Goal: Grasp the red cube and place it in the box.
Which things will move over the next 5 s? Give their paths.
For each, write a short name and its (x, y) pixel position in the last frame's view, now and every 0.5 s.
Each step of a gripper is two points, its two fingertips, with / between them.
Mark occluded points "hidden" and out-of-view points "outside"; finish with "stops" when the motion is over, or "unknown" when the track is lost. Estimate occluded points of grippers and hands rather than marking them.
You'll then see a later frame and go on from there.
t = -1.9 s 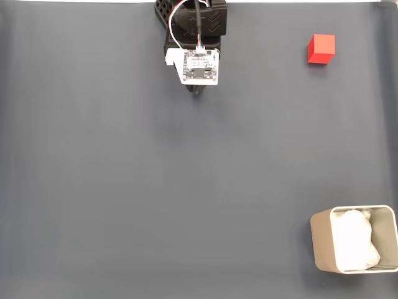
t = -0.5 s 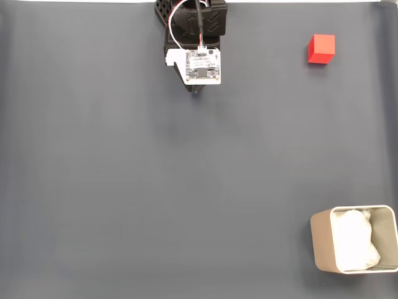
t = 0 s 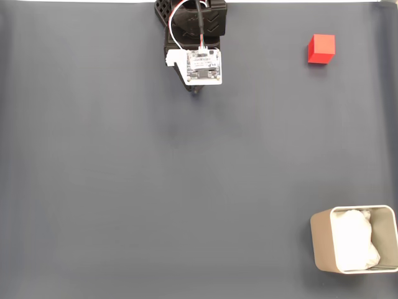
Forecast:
black gripper: (190, 91)/(196, 93) (191, 115)/(198, 116) (193, 125)/(200, 125) (195, 136)/(203, 137) (216, 145)/(225, 145) (250, 141)/(259, 139) (298, 110)/(305, 106) (328, 71)/(334, 64) (339, 39)/(344, 32) (337, 22)/(342, 13) (328, 23)/(331, 8)

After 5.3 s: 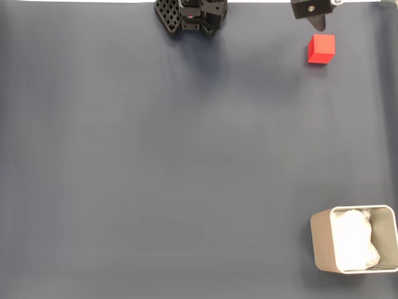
black gripper: (322, 30)/(325, 7) (325, 44)/(327, 14) (322, 53)/(326, 22) (324, 58)/(328, 26) (324, 61)/(328, 29) (321, 63)/(326, 32) (318, 65)/(324, 33) (318, 65)/(324, 35) (320, 63)/(324, 38) (320, 63)/(325, 40) (320, 63)/(326, 41)

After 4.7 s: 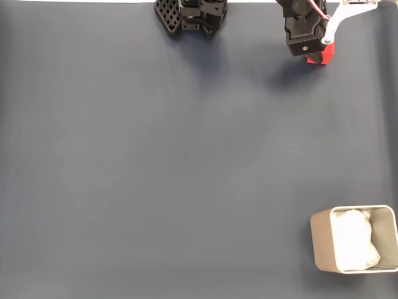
red cube: (321, 49) (323, 50) (334, 65) (356, 100) (369, 141) (374, 187) (380, 220) (384, 239) (382, 242) (382, 238) (382, 233)
black gripper: (320, 63)/(325, 40) (321, 64)/(327, 41) (330, 79)/(339, 55) (348, 115)/(362, 87) (357, 156)/(377, 128) (360, 202)/(385, 174) (365, 235)/(391, 206) (369, 254)/(396, 225) (367, 256)/(394, 229) (367, 252)/(394, 225) (368, 247)/(394, 220)

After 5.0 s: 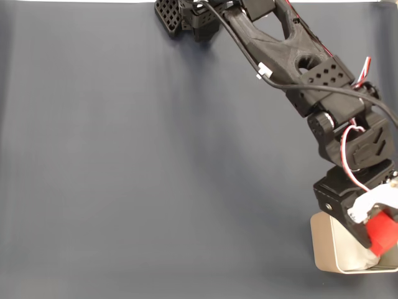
red cube: (382, 233) (376, 233) (375, 232) (371, 233) (356, 232) (341, 230) stops
black gripper: (368, 247)/(394, 220) (361, 246)/(388, 221) (360, 245)/(388, 221) (358, 246)/(388, 220) (359, 247)/(392, 215) (360, 249)/(396, 209) (359, 250)/(395, 210) (355, 251)/(373, 232) (282, 243)/(294, 237) (230, 201)/(240, 199) (204, 137)/(212, 137)

